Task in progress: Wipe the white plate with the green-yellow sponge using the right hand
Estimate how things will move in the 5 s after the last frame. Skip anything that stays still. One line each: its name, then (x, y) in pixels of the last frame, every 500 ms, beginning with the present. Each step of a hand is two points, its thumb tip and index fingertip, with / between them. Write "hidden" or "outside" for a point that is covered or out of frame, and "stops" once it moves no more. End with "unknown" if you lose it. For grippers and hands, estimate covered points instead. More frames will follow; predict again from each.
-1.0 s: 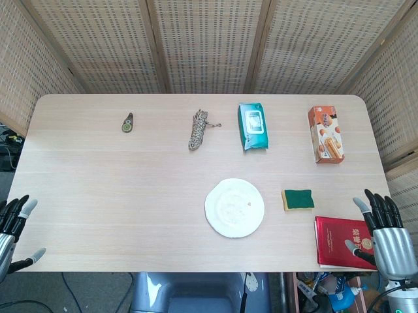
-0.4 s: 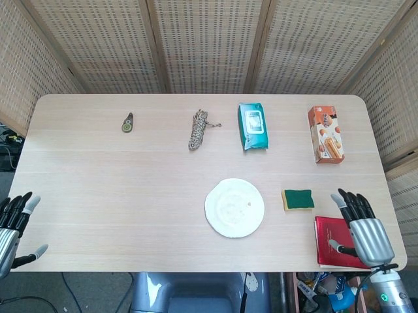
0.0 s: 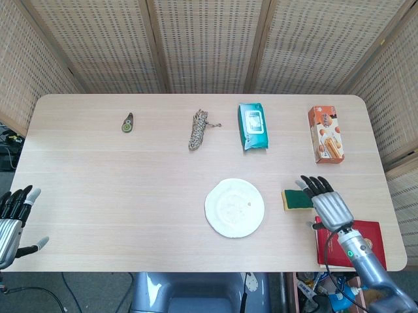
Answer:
green-yellow sponge: (298, 200) (298, 200) (298, 200) (294, 198) (278, 193) (247, 198) (243, 203) (242, 207) (243, 209) (243, 206) (238, 200)
left robot hand: (48, 238)/(40, 190) (51, 235)/(44, 186) (52, 233)/(44, 185) (52, 233)/(45, 185) (52, 233)/(46, 185) (52, 231)/(44, 183) (52, 232)/(45, 184) (52, 232)/(46, 184) stops
right robot hand: (308, 224)/(296, 181) (307, 216)/(293, 179) (301, 213)/(289, 183) (292, 210)/(283, 184) (275, 203)/(267, 180) (245, 208)/(236, 185) (240, 212)/(232, 190) (239, 215)/(231, 194) (240, 218)/(233, 196) (239, 215)/(233, 194) (234, 209)/(227, 189)

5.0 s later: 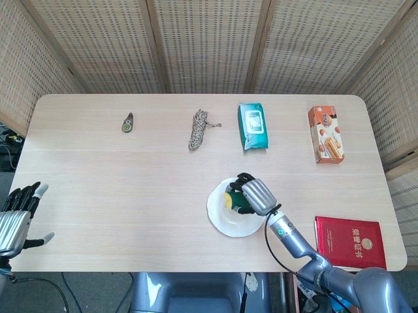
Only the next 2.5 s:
green-yellow sponge: (238, 200) (240, 204) (244, 207) (242, 203) (256, 176) (276, 173)
right robot hand: (234, 209)/(227, 189) (236, 213)/(230, 192) (240, 217)/(234, 196) (238, 212)/(232, 192) (253, 186)/(246, 164) (276, 189)/(267, 155)

